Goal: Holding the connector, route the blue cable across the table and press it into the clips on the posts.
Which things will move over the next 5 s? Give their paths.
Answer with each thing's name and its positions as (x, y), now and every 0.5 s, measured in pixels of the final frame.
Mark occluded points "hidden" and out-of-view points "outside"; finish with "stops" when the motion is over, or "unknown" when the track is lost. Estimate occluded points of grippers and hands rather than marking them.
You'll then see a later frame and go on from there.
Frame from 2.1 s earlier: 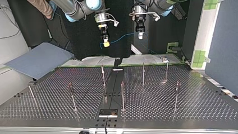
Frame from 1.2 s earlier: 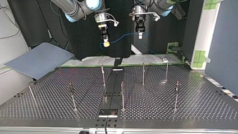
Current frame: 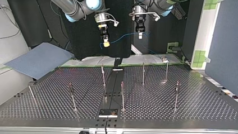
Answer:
blue cable with connector: (131, 34) (131, 34) (131, 34) (131, 34) (131, 34) (131, 34) (132, 34) (132, 34) (131, 32) (134, 32) (137, 38)
robot's left gripper: (140, 38) (140, 38) (140, 38) (140, 38) (140, 38) (141, 38) (141, 38) (141, 38) (141, 38) (149, 34) (151, 42)
robot's right gripper: (107, 44) (107, 44) (107, 44) (107, 44) (107, 44) (107, 44) (107, 44) (108, 43) (106, 38) (109, 40) (114, 48)

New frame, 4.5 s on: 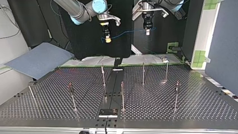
blue cable with connector: (134, 31) (137, 37) (141, 42) (147, 45) (152, 50) (155, 58) (158, 67) (162, 73) (165, 75) (167, 78) (167, 80)
robot's left gripper: (148, 34) (151, 41) (154, 47) (159, 49) (169, 53) (171, 61) (180, 71) (183, 80) (190, 84) (193, 88) (193, 93)
robot's right gripper: (108, 39) (114, 47) (118, 54) (128, 56) (131, 61) (133, 68) (136, 75) (140, 78) (142, 79) (143, 81) (140, 85)

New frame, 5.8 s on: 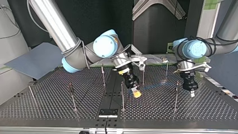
blue cable with connector: (166, 83) (165, 82) (165, 81) (163, 81) (162, 81) (160, 80) (160, 80) (159, 80) (159, 82) (158, 84) (158, 84)
robot's left gripper: (193, 96) (194, 95) (195, 87) (193, 86) (191, 81) (184, 73) (174, 72) (171, 84) (169, 90) (169, 94) (172, 93)
robot's right gripper: (138, 92) (138, 93) (137, 89) (139, 85) (137, 85) (137, 85) (136, 86) (136, 85) (135, 86) (134, 87) (133, 87)

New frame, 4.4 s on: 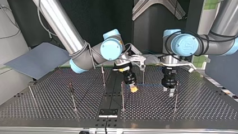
blue cable with connector: (158, 84) (158, 84) (157, 81) (156, 74) (155, 68) (154, 65) (153, 66) (152, 67) (152, 69) (151, 70) (150, 72)
robot's left gripper: (169, 93) (171, 94) (169, 89) (166, 80) (161, 71) (155, 63) (153, 62) (151, 66) (153, 69) (153, 74) (155, 79)
robot's right gripper: (134, 87) (134, 87) (134, 86) (133, 80) (130, 71) (127, 64) (125, 64) (123, 65) (121, 66) (119, 69) (117, 72)

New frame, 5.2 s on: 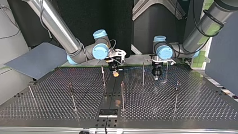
blue cable with connector: (150, 72) (151, 71) (152, 68) stops
robot's left gripper: (156, 79) (156, 75) (154, 69) (149, 61) (139, 60) (134, 64) (132, 66) (132, 72) (130, 74) (131, 74) (132, 74)

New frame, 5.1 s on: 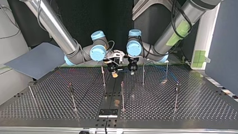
blue cable with connector: (151, 67) (149, 67) (146, 69) (143, 72) (141, 75) (141, 80) (141, 84) (140, 89) (138, 91) (138, 88) (138, 86)
robot's left gripper: (133, 74) (133, 74) (133, 76) (134, 79) (133, 84) (137, 90) (137, 94) (139, 101) (142, 103) (141, 98) (138, 87)
robot's right gripper: (116, 73) (113, 78) (109, 79) (103, 81) (103, 82) (102, 85) (99, 86) (97, 91) (92, 94) stops

